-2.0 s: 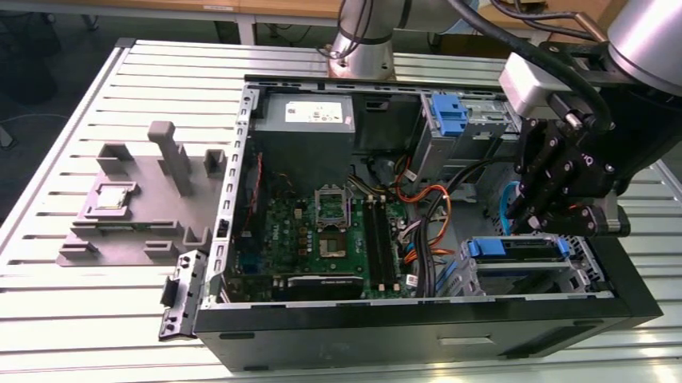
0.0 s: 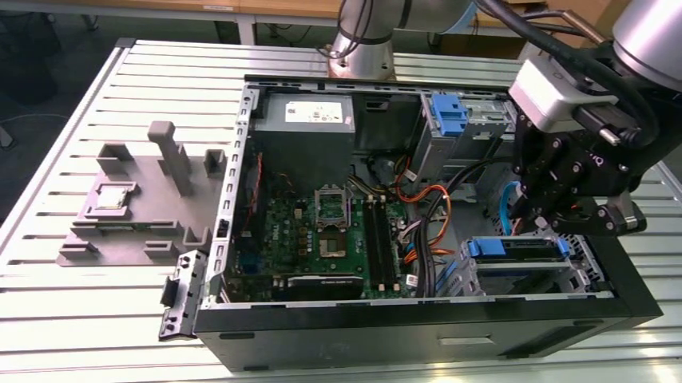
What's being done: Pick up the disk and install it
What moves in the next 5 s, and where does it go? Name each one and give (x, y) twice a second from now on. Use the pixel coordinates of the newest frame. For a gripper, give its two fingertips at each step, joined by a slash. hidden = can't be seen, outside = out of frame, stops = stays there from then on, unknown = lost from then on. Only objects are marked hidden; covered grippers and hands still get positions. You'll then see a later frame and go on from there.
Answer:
gripper: (514, 216)/(521, 228) (516, 216)/(523, 227) (516, 216)/(524, 227) (520, 221)/(520, 221) (521, 222)/(521, 222) (523, 221)/(524, 221) (528, 220)/(528, 220) (530, 213)/(538, 224) (532, 210)/(545, 226) stops

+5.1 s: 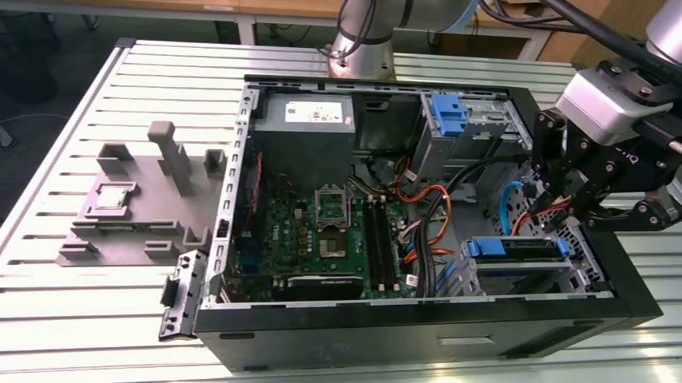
gripper: (535, 211)/(548, 226) (537, 209)/(551, 225) (542, 207)/(555, 222) (545, 204)/(559, 219) (546, 200)/(560, 215) (546, 196)/(559, 211) (546, 196)/(560, 211) (549, 196)/(563, 211) (549, 195)/(564, 209) (550, 190)/(565, 204) (552, 187)/(567, 200)

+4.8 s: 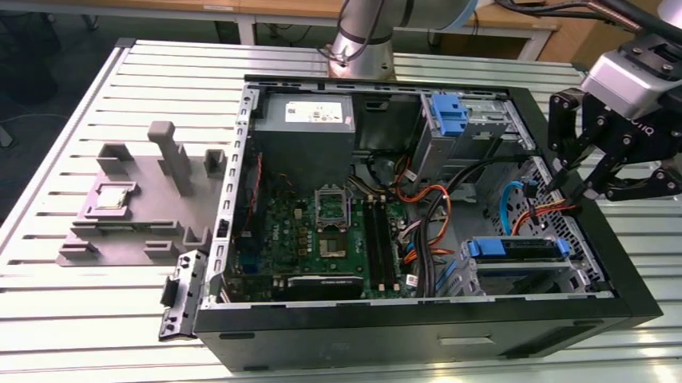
gripper: (552, 188)/(566, 201) (553, 186)/(567, 199) (554, 186)/(569, 199) (556, 186)/(572, 199) (561, 186)/(578, 198) stops

